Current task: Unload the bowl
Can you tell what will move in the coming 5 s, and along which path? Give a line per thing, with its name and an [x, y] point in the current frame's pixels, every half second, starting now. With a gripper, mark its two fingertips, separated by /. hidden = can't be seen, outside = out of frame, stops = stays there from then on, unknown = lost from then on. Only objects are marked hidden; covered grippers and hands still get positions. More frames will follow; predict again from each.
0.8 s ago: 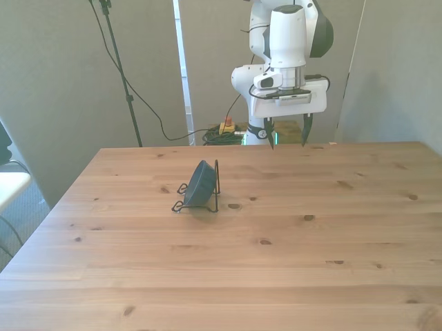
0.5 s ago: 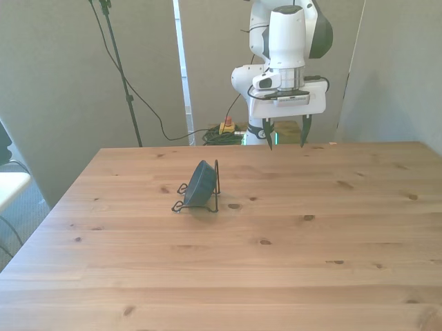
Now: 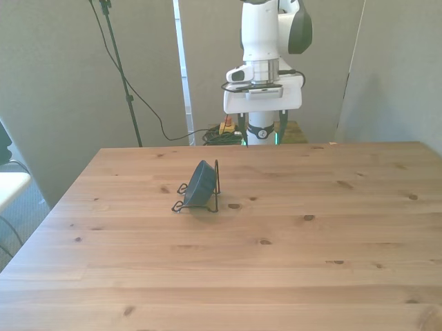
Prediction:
blue bowl: [200, 184] [200, 184] [200, 184] [200, 184] [200, 184] [200, 184] [200, 184] [197, 183] [196, 179] [204, 159] [235, 152]
gripper: [250, 144]/[279, 142] [211, 141]/[241, 139] [198, 155]/[227, 150] [204, 171]/[231, 159] [198, 174]/[223, 161] [195, 173]/[220, 158] [197, 171]/[214, 159] [214, 167]/[220, 163] [215, 163]/[216, 163] [221, 141]/[221, 141] [259, 139]/[259, 139]

